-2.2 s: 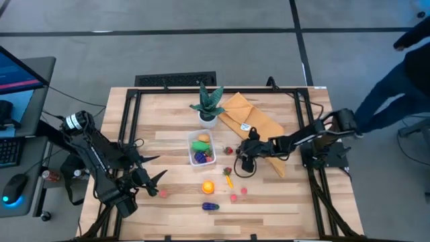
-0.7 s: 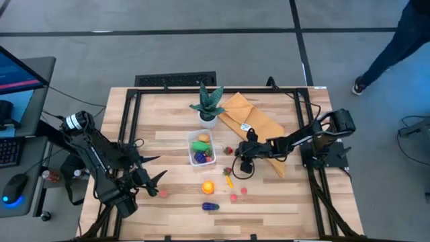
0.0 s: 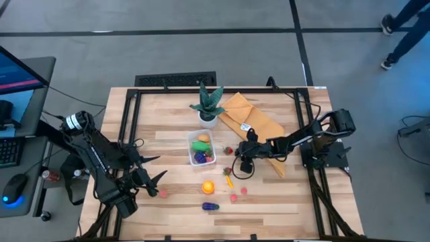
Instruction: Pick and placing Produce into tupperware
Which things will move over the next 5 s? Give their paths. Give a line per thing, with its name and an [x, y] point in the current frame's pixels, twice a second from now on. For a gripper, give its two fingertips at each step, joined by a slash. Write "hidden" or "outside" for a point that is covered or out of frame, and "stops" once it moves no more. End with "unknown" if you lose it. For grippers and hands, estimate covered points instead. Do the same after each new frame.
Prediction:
dark toy berry: hidden [240, 146] [227, 148] [215, 150] [208, 150] stops
robot's left gripper: [160, 156]/[167, 170] [160, 156]/[167, 170] [160, 156]/[167, 170] [161, 157]/[167, 170] [161, 157]/[167, 170] [161, 157]/[167, 170] [161, 157]/[167, 170] [161, 157]/[167, 170] [161, 157]/[167, 171] [167, 163]/[172, 177] [165, 180]/[167, 194]
robot's right gripper: [236, 154]/[237, 149] [237, 148]/[238, 143] [226, 149]/[226, 143] [211, 152]/[211, 146] [204, 152]/[205, 147] [204, 150]/[205, 145] [204, 152]/[205, 143] [210, 154]/[211, 144] [225, 161]/[225, 151] [233, 162]/[233, 153] [243, 162]/[245, 152]

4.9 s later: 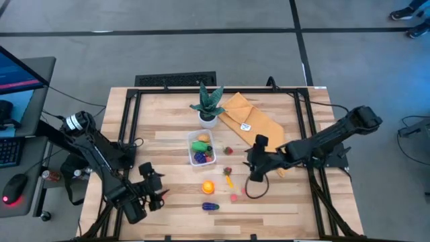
small pink toy fruit: [163, 194] [163, 194] [163, 194] [164, 193] [165, 193] [165, 192] [168, 187] [177, 173] [188, 157] [192, 147] [194, 140]
robot's left gripper: [165, 176]/[168, 190] [164, 184]/[165, 197] [164, 186]/[166, 199] [167, 187]/[168, 197] [166, 190]/[167, 197] [166, 191]/[167, 195] [171, 185]/[171, 189] [180, 171]/[181, 175] [191, 153]/[193, 157] [196, 136]/[198, 140] [197, 132]/[199, 136]

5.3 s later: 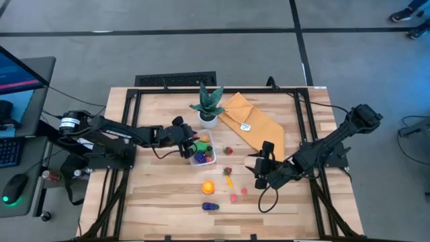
small pink toy fruit: [244, 191] [244, 191] [244, 191] [244, 191] [244, 191] [244, 191] [244, 191] [243, 190] [243, 190] [241, 185] [237, 176]
robot's left gripper: [198, 133]/[199, 137] [198, 136]/[199, 140] [198, 134]/[199, 138] [198, 132]/[200, 139] [199, 144]/[200, 151] stops
robot's right gripper: [246, 166]/[248, 156] [245, 166]/[247, 156] [245, 166]/[247, 156] [245, 166]/[247, 156] [246, 179]/[247, 169] [244, 193]/[244, 184] [242, 195]/[243, 185] [241, 193]/[242, 187] [242, 192]/[242, 188] [239, 187]/[239, 183] [235, 179]/[235, 175]

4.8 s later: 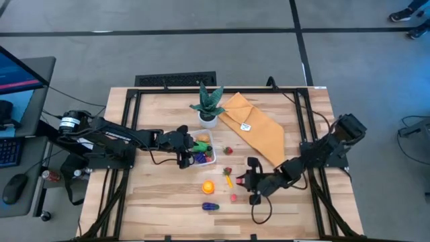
small pink toy fruit: [239, 181] [234, 168] [228, 156] [220, 151] [210, 148] [204, 145] [204, 140] stops
robot's left gripper: [199, 145]/[199, 152] [199, 145]/[199, 152] [197, 146]/[197, 154] [181, 161]/[179, 169] [171, 178]/[169, 186] [169, 180]/[167, 188] [170, 178]/[168, 187] [170, 178]/[168, 187] [172, 177]/[170, 185] [183, 175]/[183, 183] [193, 178]/[192, 185]
robot's right gripper: [236, 183]/[236, 179] [231, 167]/[231, 163] [225, 156]/[225, 152] [220, 153]/[219, 148] [209, 150]/[209, 146] [199, 148]/[200, 145] [201, 141]/[202, 137] [201, 142]/[202, 137] [202, 153]/[202, 144] [214, 167]/[212, 157] [225, 172]/[224, 162]

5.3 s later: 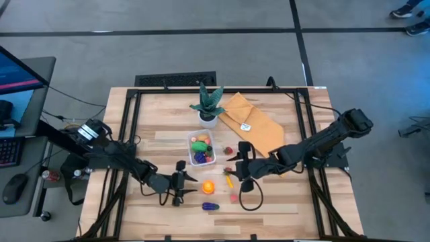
robot's left gripper: [198, 182]/[197, 190] [203, 180]/[201, 192] [204, 178]/[203, 192] [208, 179]/[207, 192] [209, 180]/[209, 193] [209, 180]/[209, 194] [209, 179]/[209, 193] [210, 180]/[209, 194] [214, 185]/[213, 198] stops

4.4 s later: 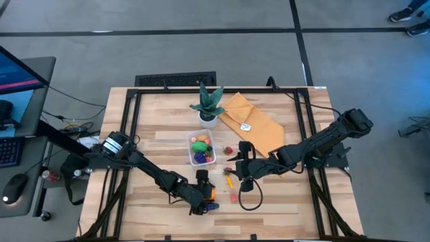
toy orange: [209, 193] [208, 191] [207, 185] [203, 167] [199, 149] [198, 138] hidden hidden hidden hidden [197, 141]
robot's left gripper: [214, 186]/[213, 198] [214, 186]/[213, 198] [213, 182]/[212, 193] [209, 169]/[209, 181] [203, 146]/[204, 156] [200, 132]/[201, 143] stops

